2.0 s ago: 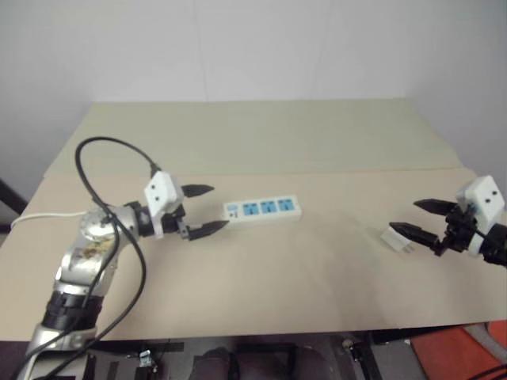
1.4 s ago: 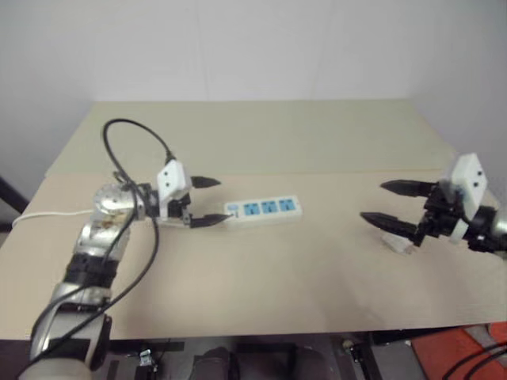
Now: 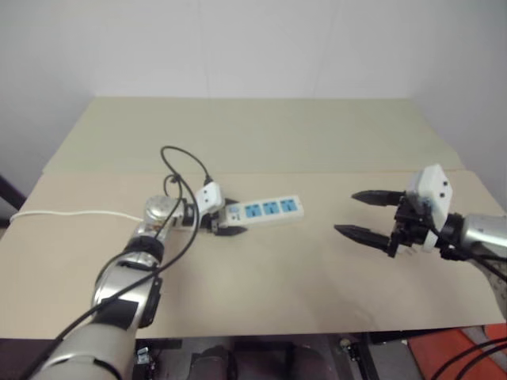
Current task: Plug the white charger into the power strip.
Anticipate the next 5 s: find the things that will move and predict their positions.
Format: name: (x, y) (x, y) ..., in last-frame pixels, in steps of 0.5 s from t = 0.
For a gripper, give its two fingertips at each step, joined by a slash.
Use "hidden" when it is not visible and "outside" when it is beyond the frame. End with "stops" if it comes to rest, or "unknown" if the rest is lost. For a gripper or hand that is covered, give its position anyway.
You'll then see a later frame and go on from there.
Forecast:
white power strip with blue sockets: (265, 211) (289, 223) (303, 237) (305, 241) (306, 243) (306, 245) (305, 246) (303, 248) (301, 248) (299, 246) (297, 246)
white charger: (400, 241) (400, 241) (400, 241) (400, 241) (400, 241) (400, 241) (399, 240) (397, 239) (385, 228) (315, 192) (286, 223)
left gripper: (248, 230)/(240, 202) (265, 239)/(261, 208) (280, 252)/(277, 221) (281, 257)/(277, 226) (283, 260)/(277, 228) (284, 261)/(278, 229) (283, 263)/(276, 231) (280, 264)/(274, 233) (278, 264)/(272, 233) (276, 262)/(270, 231) (275, 261)/(269, 230)
right gripper: (334, 226)/(351, 196) (366, 199)/(390, 177) (389, 184)/(420, 170) (393, 202)/(407, 194) (389, 224)/(396, 218) (382, 238)/(388, 231) (380, 242)/(386, 234) (383, 244)/(388, 234) (372, 232)/(379, 222) (303, 193)/(309, 182) (275, 227)/(281, 214)

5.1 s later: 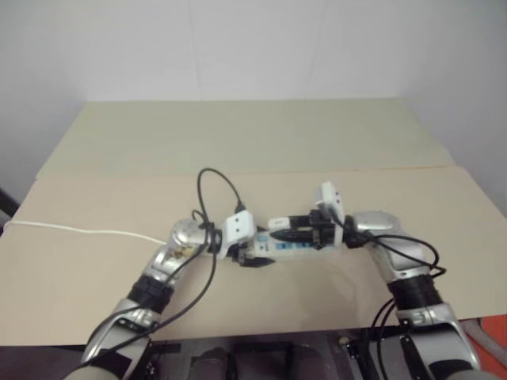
white charger: (280, 230) (276, 230) (276, 230) (281, 231) (286, 234) (291, 236) (285, 237) (284, 238) stops
right gripper: (269, 234)/(276, 221) (267, 235)/(273, 221) (267, 234)/(273, 220) (271, 237)/(276, 222) (275, 239)/(281, 224) (280, 241)/(285, 226) (274, 243)/(279, 227) stops

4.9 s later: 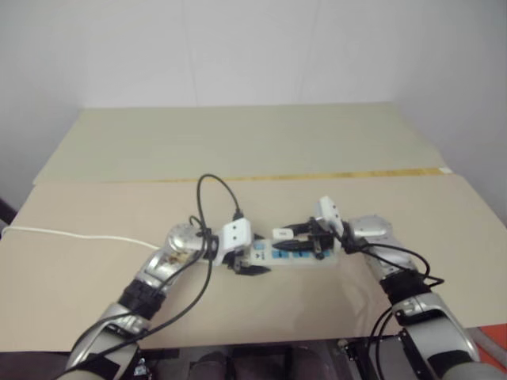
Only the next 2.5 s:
left gripper: (271, 270)/(265, 238) (265, 269)/(260, 237) (266, 269)/(261, 237) (269, 264)/(262, 233) (261, 268)/(256, 234) (234, 259)/(234, 223)
right gripper: (272, 245)/(277, 229) (284, 250)/(287, 224) (291, 251)/(294, 226) (308, 235)/(312, 211) (314, 231)/(318, 207) (334, 231)/(340, 208)

